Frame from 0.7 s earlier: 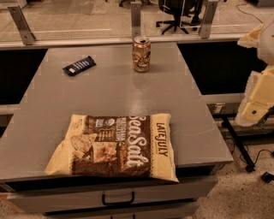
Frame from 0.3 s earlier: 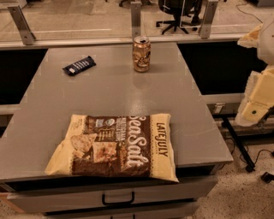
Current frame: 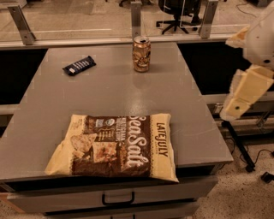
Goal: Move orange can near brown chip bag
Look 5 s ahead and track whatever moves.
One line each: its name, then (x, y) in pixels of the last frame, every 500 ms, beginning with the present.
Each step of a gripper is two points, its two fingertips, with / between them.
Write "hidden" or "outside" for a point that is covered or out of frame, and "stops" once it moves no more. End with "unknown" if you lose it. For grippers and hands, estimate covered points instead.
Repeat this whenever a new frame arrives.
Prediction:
orange can: (141, 54) (141, 54) (141, 54) (141, 54) (141, 54) (141, 54) (141, 54) (138, 55) (134, 52) (130, 50) (127, 60)
robot gripper: (224, 117)/(227, 42) (179, 96)/(188, 35) (159, 83)/(172, 30) (150, 75)/(166, 26) (141, 66)/(160, 22) (136, 63)/(158, 27) (134, 59)/(150, 34) (130, 56)/(139, 41) (125, 52)/(132, 39) (121, 50)/(128, 38) (118, 60)/(125, 47)

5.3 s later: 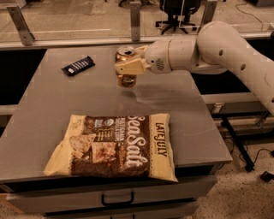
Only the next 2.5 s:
orange can: (126, 67) (129, 77) (132, 88) (134, 95) stops
robot gripper: (116, 67)/(125, 53) (119, 79)/(127, 64) (122, 91)/(130, 74) (123, 101)/(133, 80) (133, 107)/(147, 72) (144, 111)/(161, 64)

